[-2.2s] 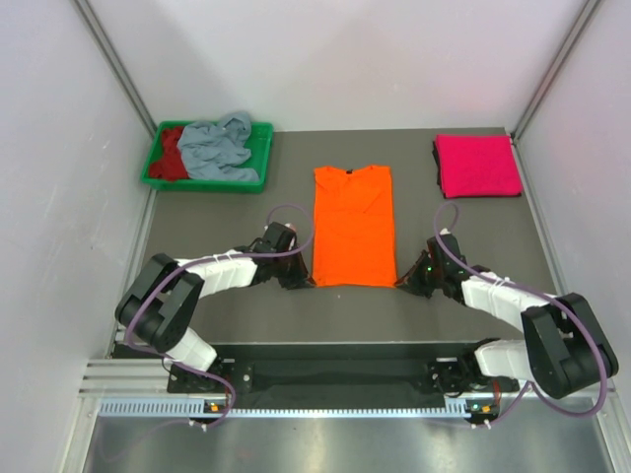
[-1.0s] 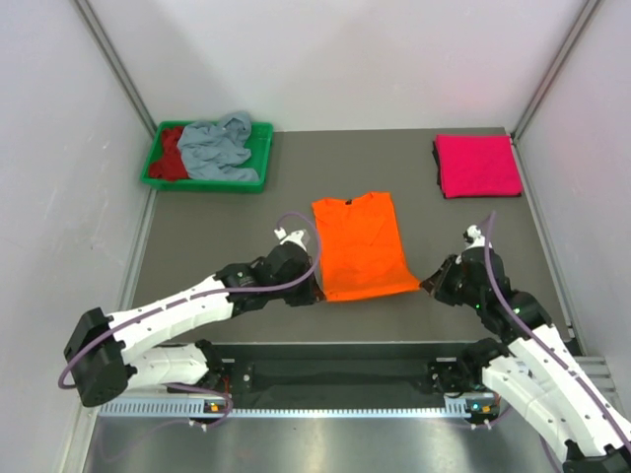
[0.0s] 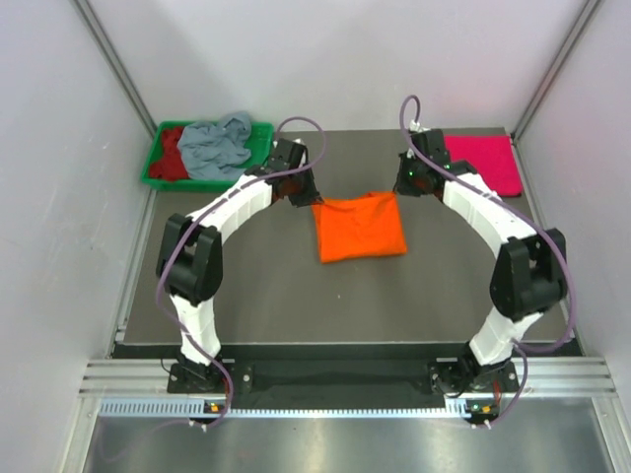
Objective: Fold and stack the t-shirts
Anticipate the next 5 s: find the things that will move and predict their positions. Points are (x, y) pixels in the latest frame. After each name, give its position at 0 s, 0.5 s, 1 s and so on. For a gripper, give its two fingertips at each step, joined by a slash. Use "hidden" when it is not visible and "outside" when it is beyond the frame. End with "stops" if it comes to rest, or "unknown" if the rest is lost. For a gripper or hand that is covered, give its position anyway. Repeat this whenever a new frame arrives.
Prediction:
orange t-shirt: (360, 228) (358, 218) (355, 214) (352, 211) (348, 210) (343, 209) (342, 209) (342, 209) (345, 219) (347, 238) (347, 238)
robot's left gripper: (321, 201)/(321, 201) (319, 185)/(319, 185) (313, 186)/(313, 186) (310, 183)/(310, 183) (304, 183)/(304, 183) (290, 184)/(298, 181) (309, 225)/(319, 223) (306, 238)/(313, 236) (309, 239)/(309, 239) (293, 252)/(300, 251) (312, 230)/(318, 229)
robot's right gripper: (396, 190)/(396, 190) (388, 176)/(388, 176) (383, 175)/(383, 175) (382, 185)/(387, 185) (383, 215)/(389, 216) (380, 216)/(388, 217) (378, 211)/(388, 212) (377, 220)/(388, 220) (385, 247)/(385, 247) (384, 265)/(391, 267) (388, 249)/(392, 250)

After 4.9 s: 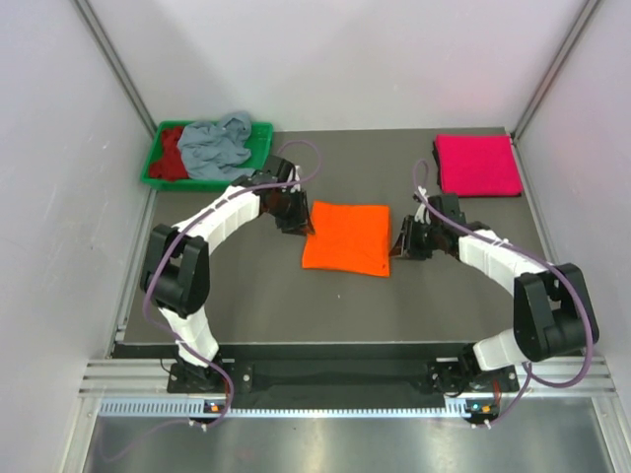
robot's left gripper: (307, 234)/(314, 232) (315, 242)/(321, 240) (316, 214)/(324, 212) (317, 219)/(323, 217) (313, 215)/(320, 213) (307, 212)/(314, 210) (302, 241)/(308, 239) (299, 251)/(304, 250) (300, 251)/(303, 250) (299, 251)/(303, 250) (290, 222)/(295, 221)
robot's right gripper: (390, 254)/(394, 255) (376, 243)/(378, 243) (354, 224)/(356, 225) (342, 251)/(343, 252) (371, 233)/(373, 234) (382, 233)/(389, 235) (388, 217)/(404, 220) (379, 217)/(394, 218) (378, 219)/(391, 219) (378, 221)/(388, 221) (383, 225)/(383, 225)

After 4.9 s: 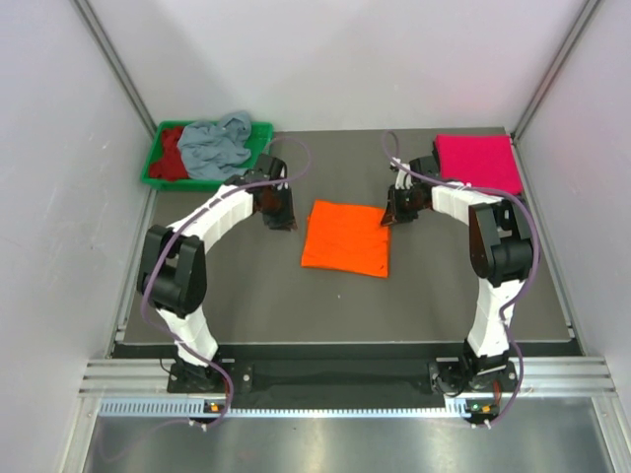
orange t-shirt: (347, 238) (367, 230) (394, 211) (427, 186) (457, 171) (473, 163) stops
robot's left gripper: (291, 229)/(296, 228) (284, 225)/(289, 225) (288, 230)/(293, 229) (291, 230)/(296, 230) (291, 230)/(296, 230) (290, 231)/(295, 231) (291, 236)/(296, 235) (294, 234)/(300, 233) (287, 199)/(304, 200) (278, 226)/(304, 227) (274, 219)/(300, 221)
robot's right gripper: (382, 225)/(383, 225) (399, 218)/(400, 218) (424, 186)/(424, 186) (455, 160)/(455, 160) (490, 136)/(490, 136) (501, 132)/(502, 132) (507, 139)/(507, 139) (484, 140)/(514, 140) (439, 178)/(473, 185) (422, 229)/(450, 232) (422, 230)/(451, 233)

